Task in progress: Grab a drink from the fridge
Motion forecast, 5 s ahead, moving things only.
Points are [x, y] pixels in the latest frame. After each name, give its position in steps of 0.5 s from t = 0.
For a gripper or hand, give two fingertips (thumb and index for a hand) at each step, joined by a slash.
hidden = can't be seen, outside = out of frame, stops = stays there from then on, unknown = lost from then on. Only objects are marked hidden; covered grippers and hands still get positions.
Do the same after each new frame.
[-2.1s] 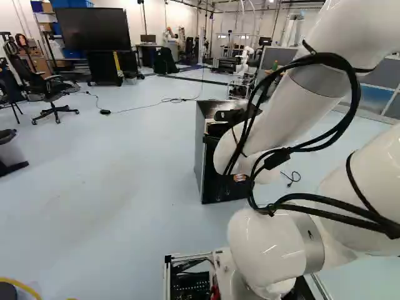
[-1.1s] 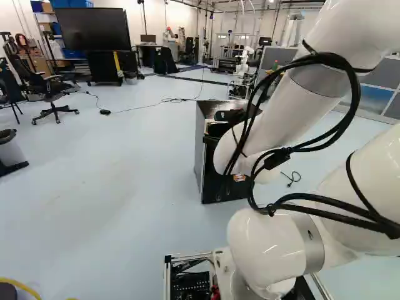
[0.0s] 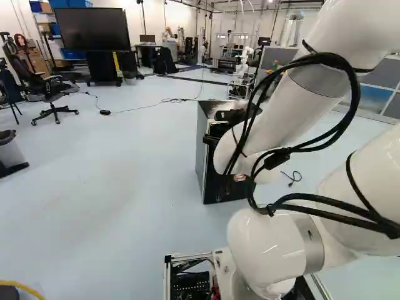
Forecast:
robot gripper: [205, 137]/[245, 134] [204, 137]/[244, 133] [204, 137]/[244, 133] [201, 131]/[239, 130] [202, 124]/[238, 130] [209, 121]/[237, 130] [213, 121]/[236, 133] stops

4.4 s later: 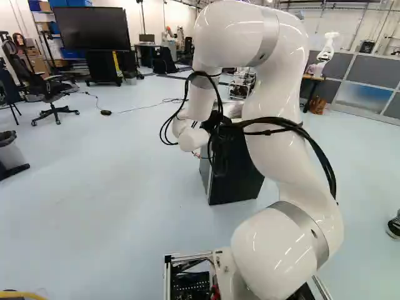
robot gripper: [215, 121]/[232, 133] [216, 121]/[233, 133] [217, 121]/[234, 134] [219, 121]/[236, 134] [220, 122]/[237, 135] [221, 123]/[238, 137] [221, 125]/[238, 139] [219, 126]/[237, 140] [217, 126]/[234, 140] [215, 125]/[232, 140] [215, 124]/[232, 138]

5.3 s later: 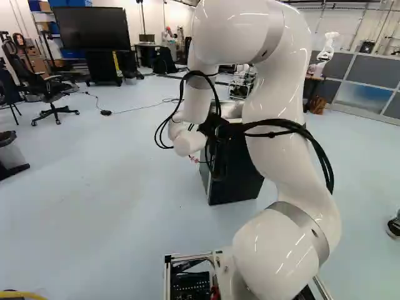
black mini fridge door: [243, 164] [243, 164] [243, 164] [243, 164] [243, 164] [245, 167] [249, 173] [253, 177] [255, 179] [257, 182] [262, 185]
robot gripper: [216, 124]/[233, 137] [218, 123]/[234, 136] [220, 123]/[235, 136] [221, 123]/[236, 135] [224, 125]/[238, 136] [231, 131]/[243, 141] [238, 139]/[249, 149] [246, 148]/[257, 157] [257, 156]/[268, 167] [267, 163]/[277, 175] [273, 167]/[284, 179]

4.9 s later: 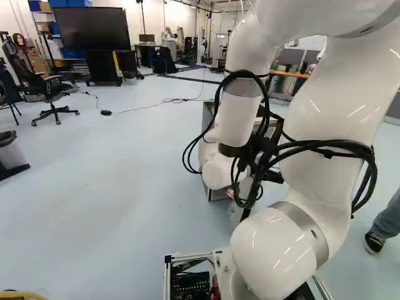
black mini fridge door: [261, 184] [267, 187] [269, 188] [271, 189] [278, 191] [284, 190] [289, 190] [293, 189] [297, 187] [301, 184] [303, 182]
aluminium frame cart with yellow cable: hidden hidden hidden hidden hidden hidden hidden hidden [387, 261] [379, 237] [377, 235]
robot gripper: [273, 167]/[283, 179] [276, 167]/[286, 179] [278, 167]/[288, 178] [283, 167]/[292, 179] [294, 168]/[301, 181] [304, 168]/[309, 180] [311, 166]/[315, 179] [319, 163]/[322, 176] [325, 159]/[328, 171] [331, 154]/[334, 166] [333, 152]/[336, 164]
human hand on the right: outside outside outside outside outside outside outside outside outside [384, 164]/[388, 173] [389, 142]/[390, 150]

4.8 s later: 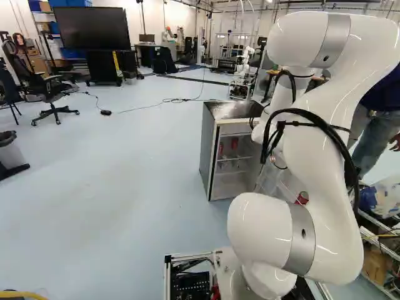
aluminium frame cart with yellow cable: [377, 235] [377, 235] [377, 235] [377, 235] [377, 235] [377, 235] [380, 233] [384, 223] hidden hidden hidden
robot gripper: [333, 152]/[336, 164] [334, 151]/[337, 163] [334, 151]/[337, 163] [334, 150]/[337, 162] [334, 149]/[338, 161] [333, 149]/[336, 163] [328, 148]/[334, 167] [314, 143]/[329, 164] [295, 137]/[320, 154] [277, 134]/[308, 145] [262, 136]/[295, 142]
human hand on the left: outside outside [362, 120]/[356, 125] [367, 124]/[362, 129] [377, 134]/[371, 139] [366, 166]/[365, 172] [376, 177]/[376, 183] outside outside outside outside

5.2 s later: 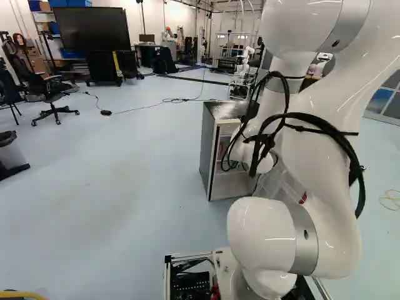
robot gripper: [256, 137]/[290, 142] [248, 140]/[280, 144] [240, 143]/[271, 145] [236, 145]/[266, 146] [233, 147]/[261, 148] [230, 149]/[257, 150] [228, 152]/[254, 153] [225, 154]/[251, 155] [224, 154]/[249, 155] [222, 153]/[247, 154] [221, 152]/[245, 153]

